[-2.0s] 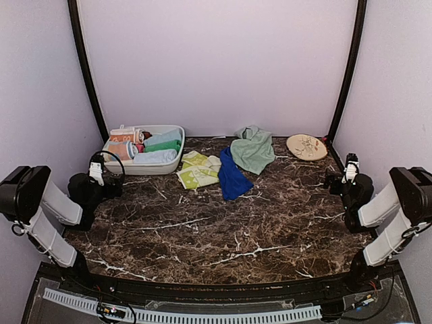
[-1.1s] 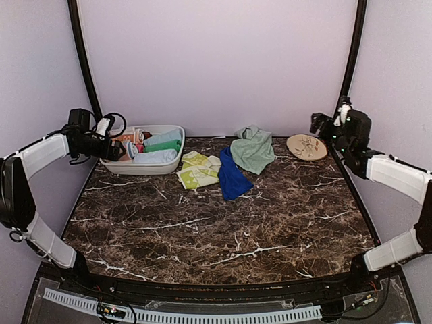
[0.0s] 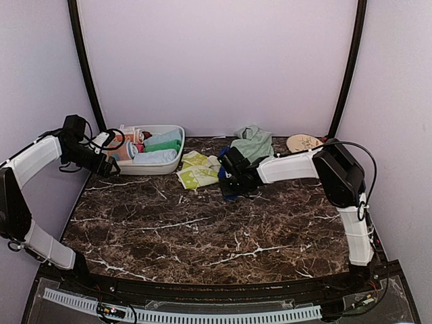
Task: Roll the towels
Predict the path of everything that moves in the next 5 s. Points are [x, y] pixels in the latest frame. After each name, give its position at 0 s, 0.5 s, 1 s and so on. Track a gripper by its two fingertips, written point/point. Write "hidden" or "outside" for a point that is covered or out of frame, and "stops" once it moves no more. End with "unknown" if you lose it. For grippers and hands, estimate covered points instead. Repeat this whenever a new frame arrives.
blue towel: [232, 176] [232, 157] [230, 144] [229, 131] [225, 158] [209, 191] [207, 189] [195, 172] [162, 127] [132, 114] [111, 136]
pale green towel: [253, 149] [253, 151] [255, 162] [256, 173] [256, 193] [255, 194] [255, 194] [250, 194] [235, 193] [221, 194] [221, 194]
yellow-green patterned towel: [205, 170] [205, 170] [205, 170] [205, 170] [205, 170] [205, 170] [205, 170] [202, 170] [196, 171] stops
robot's left gripper: [104, 165]/[120, 171] [105, 164]/[120, 170] [107, 160]/[122, 167] [113, 161]/[127, 169] [153, 144]/[161, 157] [172, 157]/[176, 169] [174, 168]/[177, 174] [174, 142]/[174, 143] [138, 53]/[139, 54] [108, 39]/[109, 39] [100, 29]/[100, 30]
robot's right gripper: [225, 188]/[231, 186] [224, 152]/[225, 152] [220, 100]/[220, 100] [228, 90]/[228, 90] [223, 108]/[223, 108] [187, 154]/[187, 154] [178, 147]/[178, 147] [209, 143]/[219, 149] [241, 192]/[247, 193] [243, 174]/[254, 176] [205, 198]/[221, 194]

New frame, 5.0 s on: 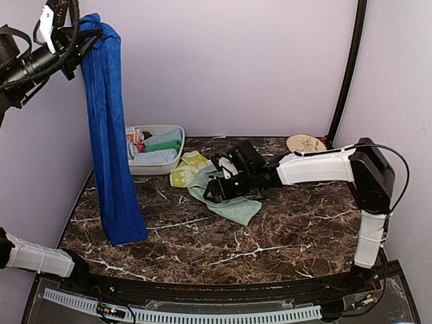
blue towel: [111, 137] [118, 121] [127, 143] [144, 160] [165, 174] [215, 213] [222, 228] stops
pale green towel: [221, 194] [228, 189] [232, 170] [233, 164] stops
robot's left gripper: [100, 29]/[101, 30] [91, 31]/[92, 32] [111, 60]/[112, 61] [134, 95]/[135, 95] [166, 126]/[166, 126] [165, 161]/[174, 178] [141, 203]/[145, 218] [153, 205]/[154, 215] [155, 206]/[155, 207] [150, 173]/[151, 190] [157, 201]/[156, 214]
robot's right gripper: [206, 196]/[223, 192] [226, 170]/[226, 170] [214, 148]/[236, 147] [166, 136]/[187, 130] [175, 141]/[175, 140] [264, 182]/[264, 182] [284, 204]/[299, 202] [276, 211]/[294, 208] [261, 216]/[282, 209] [253, 215]/[276, 206] [260, 227]/[282, 221]

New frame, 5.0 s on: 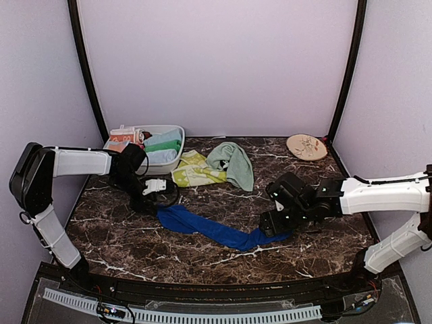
blue towel: [222, 229] [223, 229] [211, 210] [198, 214] [194, 217] [197, 213] [203, 230] [202, 231] [201, 231] [194, 226] [200, 244]
robot's left gripper: [157, 201]/[156, 214] [164, 210]/[164, 210] [157, 168]/[157, 168] [140, 199]/[140, 200] [133, 198]/[133, 198] [132, 174]/[132, 174] [132, 179]/[132, 180] [130, 186]/[130, 186] [129, 187]/[129, 188] stops
robot's right gripper: [260, 227]/[282, 221] [271, 229]/[292, 226] [274, 214]/[297, 212] [260, 215]/[282, 212] [252, 214]/[260, 213] [270, 179]/[270, 178] [266, 223]/[288, 219] [238, 229]/[256, 222] [232, 232]/[235, 231] [247, 214]/[247, 214] [252, 275]/[267, 263]

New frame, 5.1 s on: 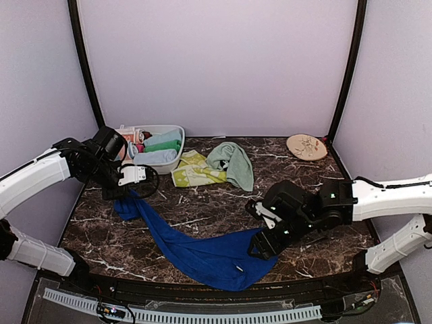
blue towel: [204, 252] [203, 253] [205, 251] [206, 244] [208, 235] [215, 231] [220, 230] [221, 228] [217, 225] stops
robot's left gripper: [127, 189]/[127, 190] [126, 194]/[126, 195] [123, 198]/[123, 198] [123, 208]/[123, 226] [132, 217]/[130, 234] [124, 234]/[122, 252] [132, 236]/[132, 239] [134, 215]/[134, 216] [139, 181]/[143, 207] [145, 232]/[138, 255] [147, 243]/[143, 255]
robot's right gripper: [248, 255]/[264, 245] [232, 270]/[244, 257] [240, 267]/[241, 266] [260, 224]/[260, 224] [282, 198]/[283, 198] [299, 191]/[299, 191] [298, 191]/[299, 191] [306, 182]/[306, 182] [305, 180]/[306, 180] [303, 182]/[303, 182] [303, 182]/[303, 182]

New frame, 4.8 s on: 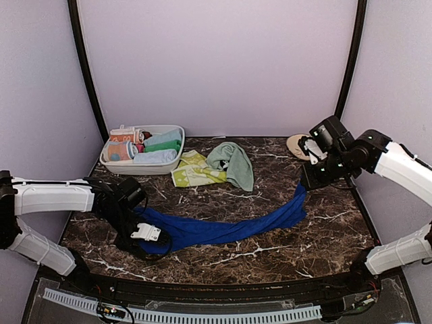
blue towel: [217, 225] [221, 224] [222, 198] [213, 200] [211, 225] [212, 222] [213, 222] [212, 228] stops
robot's left gripper: [148, 241]/[142, 256] [147, 246]/[147, 246] [138, 185]/[138, 186] [94, 172]/[94, 173] [108, 208]/[108, 209] [129, 183]/[129, 184] [130, 185]/[130, 186] [125, 201]/[124, 218] [136, 203]/[136, 217] [137, 194]/[138, 210] [144, 200]/[144, 214]
robot's right gripper: [303, 182]/[303, 182] [304, 181]/[304, 181] [320, 149]/[321, 149] [353, 136]/[354, 136] [321, 182]/[322, 182] [305, 185]/[305, 185] [306, 194]/[306, 194] [296, 202]/[313, 201] [298, 207]/[312, 207] [302, 217]/[312, 219] [306, 218]/[306, 218]

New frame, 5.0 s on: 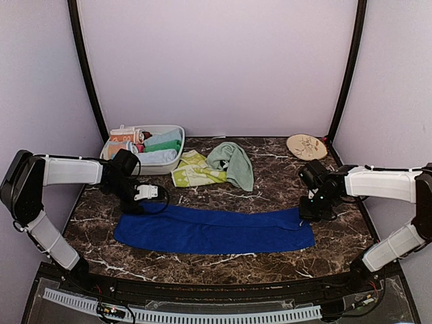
robot's left gripper: [143, 199]/[143, 213] [137, 199]/[137, 206] [138, 201]/[138, 205] [137, 202]/[137, 205] [137, 196]/[137, 197] stops
robot's right gripper: [306, 218]/[306, 218] [307, 216]/[308, 216] [300, 217]/[312, 219] [304, 220]/[310, 221] [309, 215]/[309, 215] [301, 210]/[316, 214] [300, 218]/[314, 222] [306, 222]/[313, 224] [302, 218]/[313, 220] [307, 221]/[315, 223] [306, 223]/[312, 225]

